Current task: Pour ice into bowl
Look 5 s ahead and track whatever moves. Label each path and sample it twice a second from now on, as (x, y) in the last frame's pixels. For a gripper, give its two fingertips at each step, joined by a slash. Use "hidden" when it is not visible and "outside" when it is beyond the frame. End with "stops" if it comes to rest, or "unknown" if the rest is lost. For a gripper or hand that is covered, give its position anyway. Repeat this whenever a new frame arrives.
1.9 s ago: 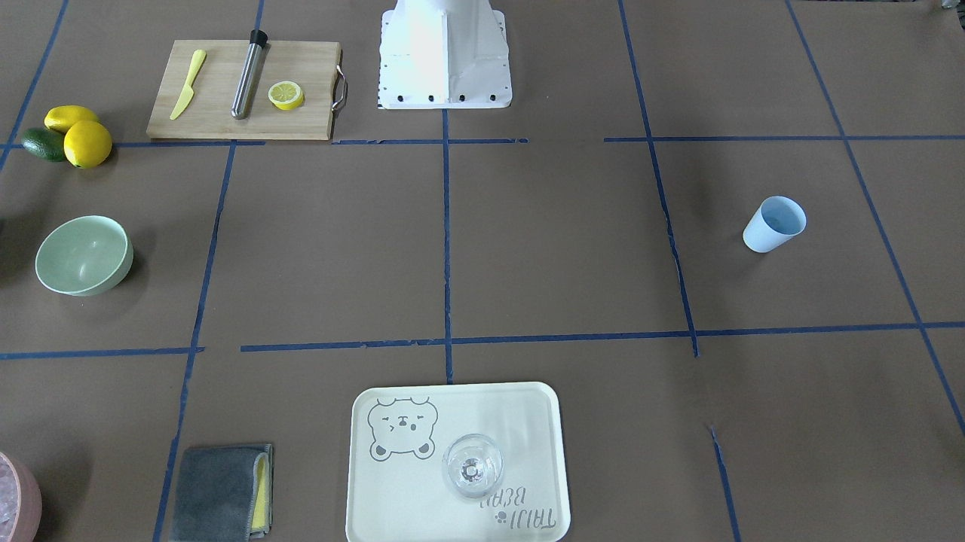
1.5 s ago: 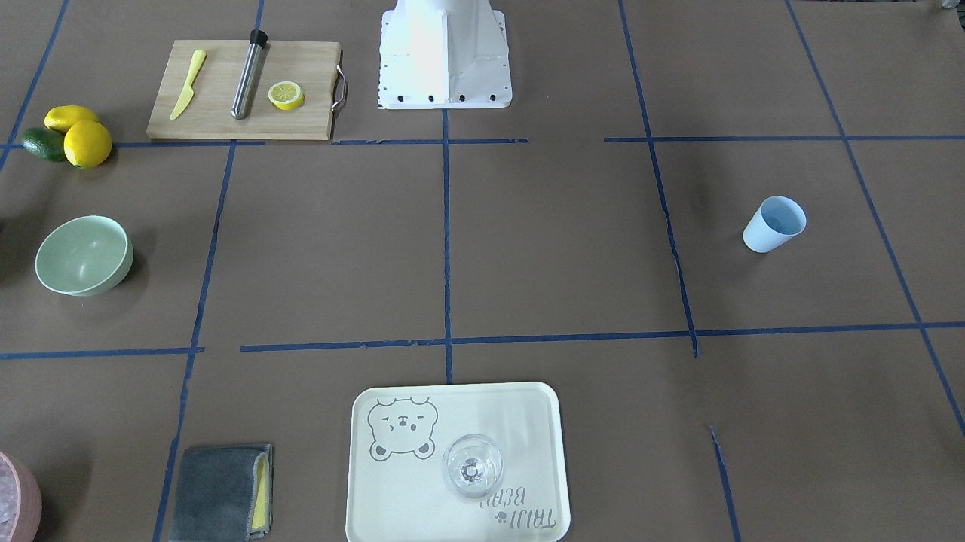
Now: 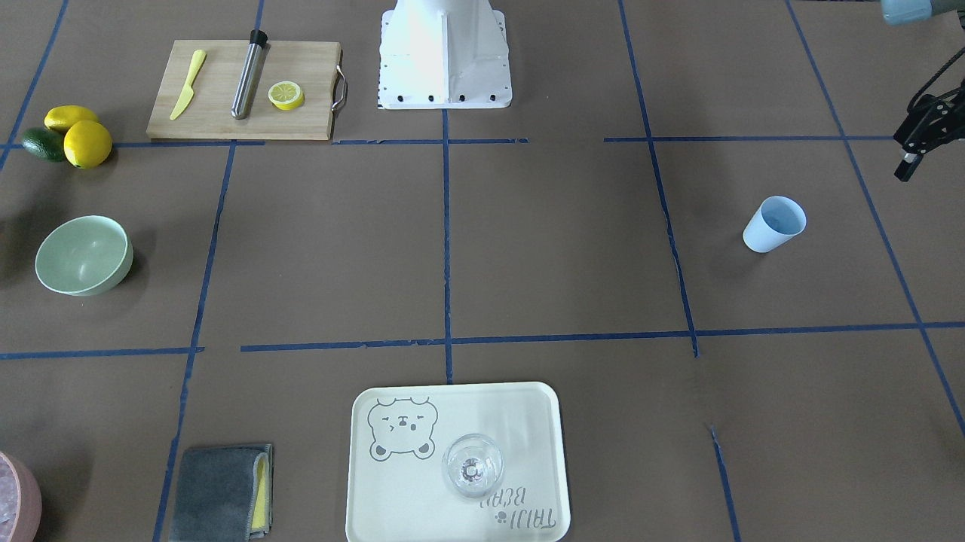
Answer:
light green bowl: (84, 254) (84, 254) (84, 254) (84, 254) (96, 246) (118, 230) (141, 214) (230, 197) (361, 180) (464, 171) (496, 185)
robot's left gripper: (951, 184)/(886, 178) (911, 184)/(851, 183) (897, 181)/(839, 182) (890, 180)/(833, 182) (890, 180)/(833, 182) (884, 180)/(827, 182) (853, 176)/(800, 179) (810, 173)/(762, 177) (796, 187)/(751, 192) (795, 202)/(749, 207) (804, 206)/(757, 212)
robot's right gripper: outside (31, 246)/outside (60, 245)/(12, 249) (72, 248)/(29, 251) (66, 252)/(55, 253) (69, 245)/(67, 245) (88, 226)/(86, 226) (224, 200)/(222, 201) (352, 176)/(349, 176) (436, 179)/(433, 179) (467, 195)/(464, 195)

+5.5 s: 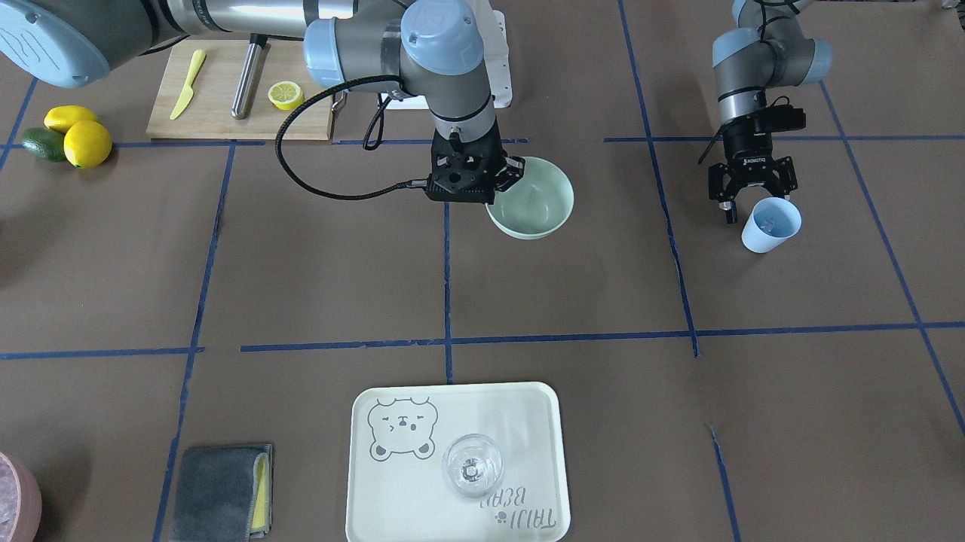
light green bowl: (529, 199) (535, 196) (541, 194) (543, 193) (550, 202) (558, 212) (561, 219) (564, 226) stops
light blue cup: (770, 224) (773, 226) (776, 227) (779, 227) (786, 221) (786, 215) (771, 212) (756, 210) (728, 207) (684, 203) (645, 199)
robot's left gripper: (781, 218)/(736, 224) (786, 224)/(740, 230) (804, 228)/(759, 237) (800, 235)/(763, 243) (798, 236)/(764, 241) (818, 223)/(780, 227) (822, 219)/(783, 223) (804, 219)/(763, 222) (739, 231)/(696, 234) (683, 225)/(640, 228) (674, 208)/(634, 219)
robot's right gripper: (490, 201)/(487, 200) (497, 201)/(494, 201) (502, 196)/(500, 196) (504, 196)/(501, 196) (504, 199)/(502, 199) (525, 222)/(522, 222) (547, 230)/(526, 230) (538, 211)/(486, 214) (432, 209)/(381, 211) (403, 206)/(353, 209) (402, 207)/(352, 210)

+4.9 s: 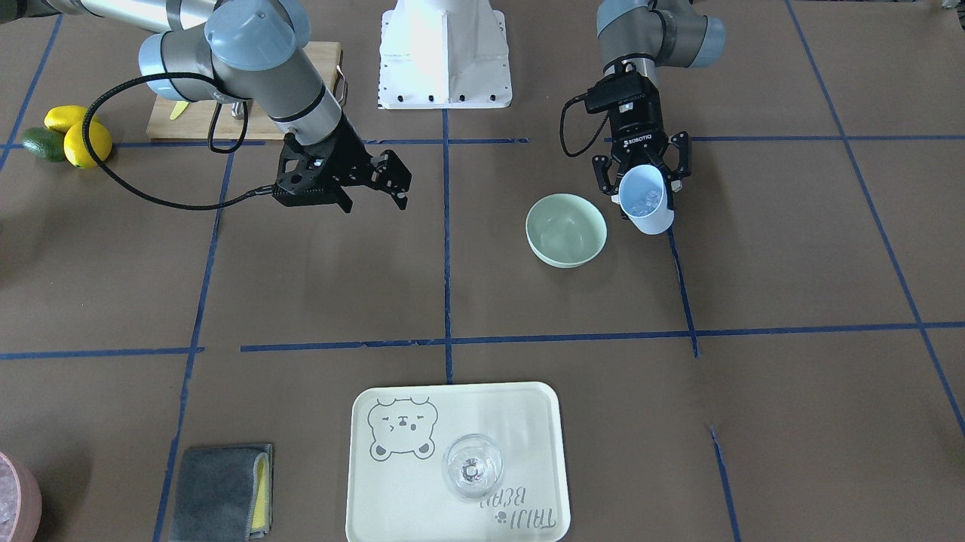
light blue cup: (645, 199) (645, 197) (645, 195) (645, 192) (645, 188) (649, 187) (652, 185) (652, 183) (648, 175) (642, 167) (632, 157)
clear ice cubes: (645, 208) hidden hidden hidden hidden hidden (612, 200) (567, 232) (563, 235) stops
robot's left gripper: (673, 210)/(632, 220) (676, 205)/(644, 221) (661, 201)/(642, 217) (651, 198)/(641, 213) (650, 194)/(645, 210) (651, 191)/(650, 207) (653, 188)/(657, 204) (652, 186)/(656, 203) (652, 181)/(655, 199) (643, 171)/(642, 188) (633, 162)/(628, 175)

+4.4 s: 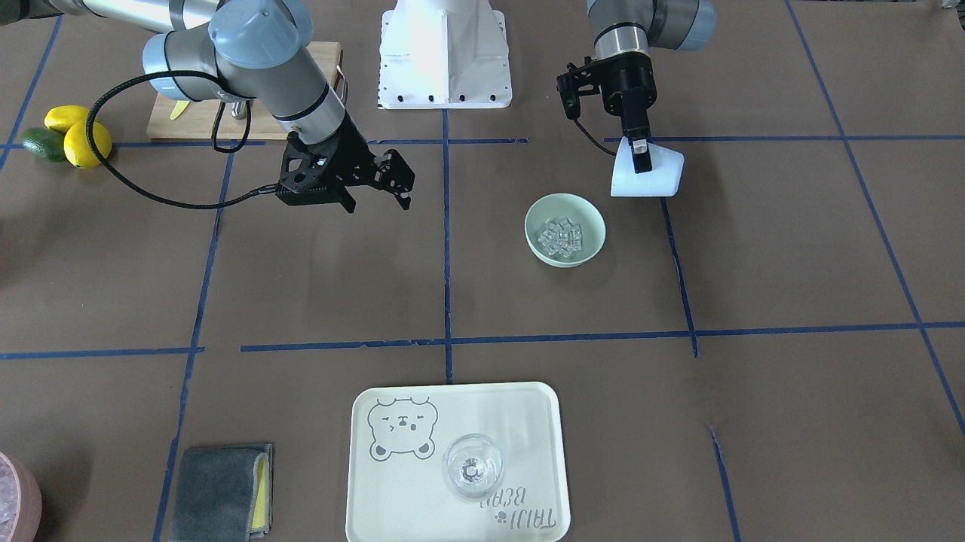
light blue cup: (645, 170) (635, 160) (657, 157) (707, 161) (756, 166) (780, 168) (790, 170) (800, 171) (802, 179) (801, 190) (801, 200)
robot's left gripper: (647, 174)/(647, 191) (634, 161)/(629, 176) (645, 167)/(630, 177) (716, 174)/(679, 180) (773, 183)/(731, 183) (808, 183)/(765, 178) (813, 187)/(775, 180) (814, 189)/(780, 181) (818, 200)/(783, 195) (813, 213)/(778, 210) (817, 217)/(781, 215)
robot's right gripper: (406, 207)/(355, 210) (407, 206)/(356, 209) (408, 206)/(358, 209) (409, 206)/(358, 209) (409, 206)/(358, 209) (409, 206)/(359, 209) (410, 206)/(359, 209) (412, 205)/(361, 208) (449, 214)/(398, 217) (514, 231)/(461, 231) (555, 233)/(504, 232)

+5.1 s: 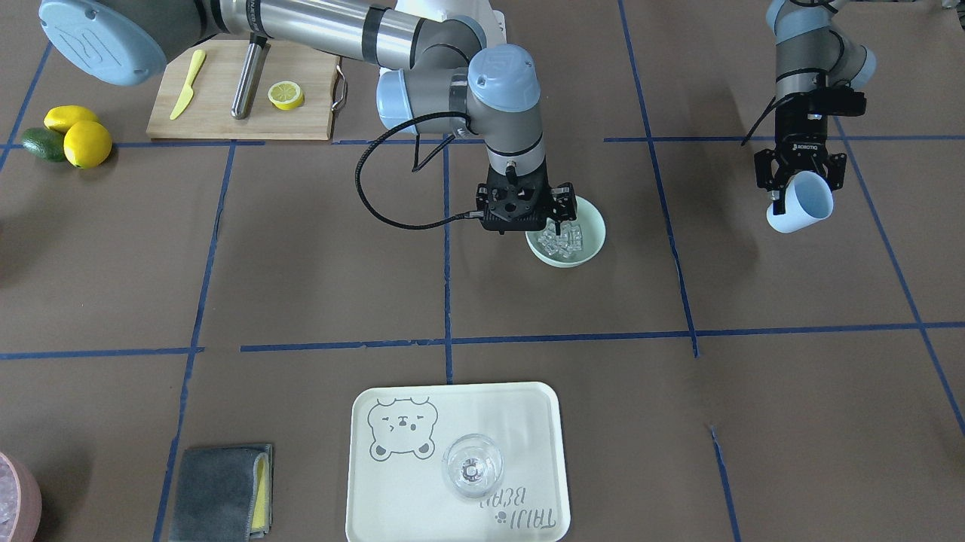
light green bowl: (565, 230) (565, 230) (566, 231) (570, 233) (574, 235) (574, 234) (568, 229) (561, 223) (520, 216) (437, 209) (351, 203)
light blue cup: (801, 202) (795, 207) (790, 211) (789, 214) (788, 217) stops
clear ice cubes: (559, 238) (559, 238) (560, 239) (563, 241) (566, 244) (567, 243) (561, 238) (556, 232) (518, 225) (439, 217) (358, 211)
robot's left gripper: (818, 217)/(781, 216) (811, 222)/(774, 221) (806, 227)/(769, 227) (804, 230)/(767, 231) (805, 232)/(768, 233) (809, 230)/(764, 231) (812, 228)/(761, 229) (816, 227)/(764, 227) (836, 227)/(780, 228) (895, 234)/(827, 234) outside/(908, 253)
robot's right gripper: (556, 232)/(505, 231) (550, 233)/(504, 233) (532, 237)/(526, 237) (533, 241)/(531, 241) (536, 243)/(533, 243) (537, 243)/(535, 243) (527, 237)/(524, 237) (518, 232)/(515, 232) (509, 228)/(506, 228) (423, 226)/(420, 226) (318, 211)/(315, 212)

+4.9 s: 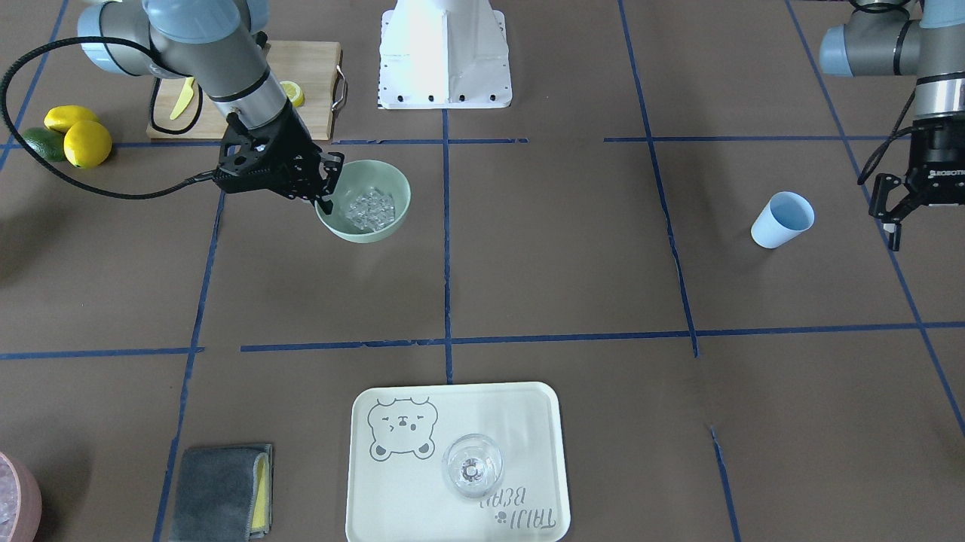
light green bowl: (363, 202) (265, 215) (166, 228) (104, 238) (101, 241) (97, 245) stops
clear ice cubes: (369, 209) (274, 222) (179, 235) (119, 244) (115, 247) (111, 250) stops
robot's left gripper: outside/(898, 251) outside outside outside outside outside outside outside outside outside outside
robot's right gripper: (328, 212)/(326, 213) (235, 220)/(232, 220) (121, 242)/(119, 243) (66, 249)/(64, 249) (60, 247)/(35, 252) (45, 246)/outside outside outside outside outside outside

